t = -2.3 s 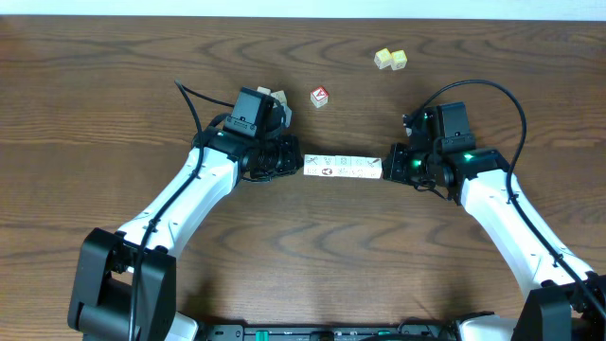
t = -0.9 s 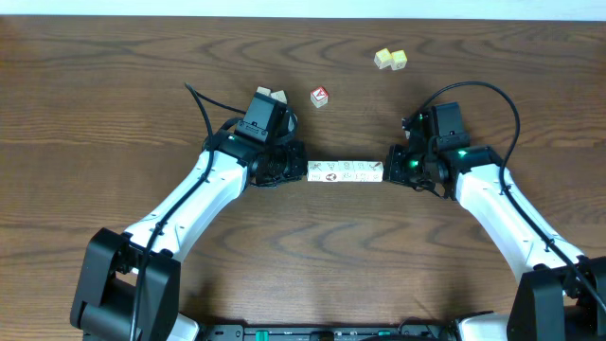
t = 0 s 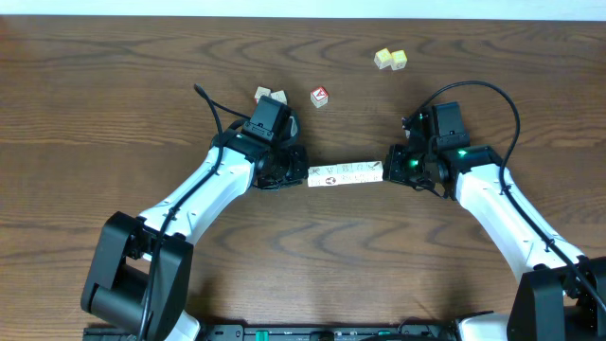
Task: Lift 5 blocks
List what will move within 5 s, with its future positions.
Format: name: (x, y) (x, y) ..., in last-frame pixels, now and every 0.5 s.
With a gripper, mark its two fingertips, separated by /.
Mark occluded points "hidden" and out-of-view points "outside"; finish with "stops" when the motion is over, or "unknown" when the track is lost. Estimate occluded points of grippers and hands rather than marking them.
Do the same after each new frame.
white block with letter B: (346, 173) (346, 175) (346, 177) (344, 181) stops
white block with faint markings: (361, 172) (360, 174) (360, 177) (358, 179) (356, 179) (356, 180) (357, 182) stops
white block with hammer picture: (375, 171) (375, 173) (374, 177) (372, 176) (371, 177) (370, 179) (370, 182) stops
robot's right gripper: (382, 168)/(382, 168) (381, 170)/(381, 170) (380, 174)/(380, 174) (379, 173)/(379, 173) (377, 173)/(377, 173) (378, 174)/(378, 174) (379, 177)/(379, 177) (378, 182)/(378, 182) stops

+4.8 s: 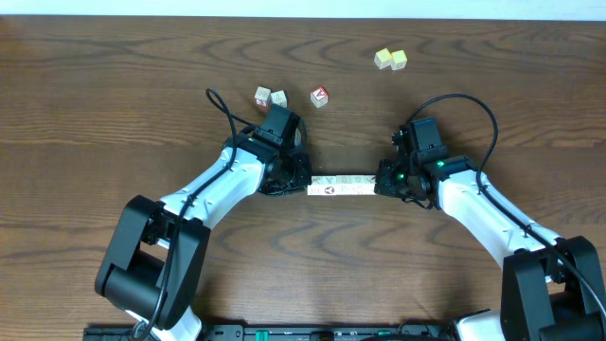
robot's left gripper: (306, 184)/(308, 183) (307, 184)/(308, 184) (307, 184)/(308, 184) (307, 191)/(308, 191) (308, 190)/(309, 190) (308, 190)/(309, 190) (310, 189)/(312, 189) (306, 193)/(311, 192) (293, 193)/(310, 190) (279, 197)/(297, 193) (229, 171)/(262, 160)
robot's right gripper: (378, 182)/(378, 182) (378, 184)/(378, 184) (378, 186)/(378, 186) (378, 185)/(378, 185) (379, 188)/(379, 188) (379, 190)/(379, 190) (382, 190)/(382, 190) (382, 189)/(383, 189) (383, 194)/(389, 195) (382, 191)/(389, 192) (413, 186)/(429, 191)

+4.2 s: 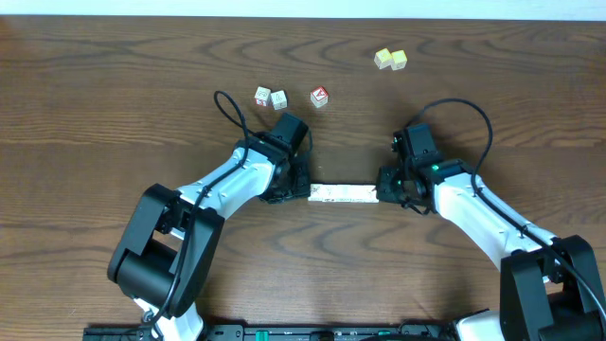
robot's left gripper: (288, 194)/(306, 191) (264, 195)/(283, 191) (213, 172)/(247, 159) stops
robot's right gripper: (381, 189)/(388, 190) (395, 192)/(404, 194) (406, 205)/(451, 215) (405, 228)/(456, 237) (410, 223)/(462, 232) (443, 186)/(496, 188) (443, 203)/(499, 197) (435, 192)/(489, 186) (432, 195)/(484, 191) stops

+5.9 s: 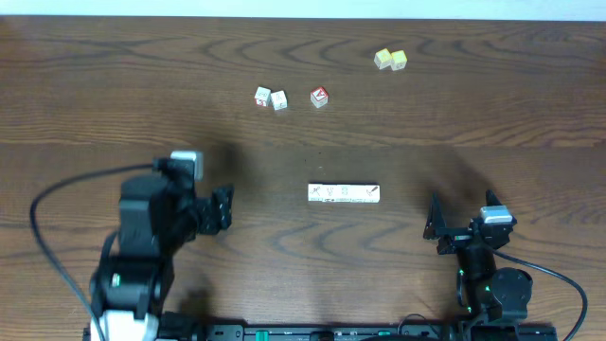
robot's left gripper: (195, 186)/(231, 189) (180, 196)/(217, 197) (170, 199)/(204, 194) (160, 196)/(196, 192) (158, 196)/(196, 193) stops

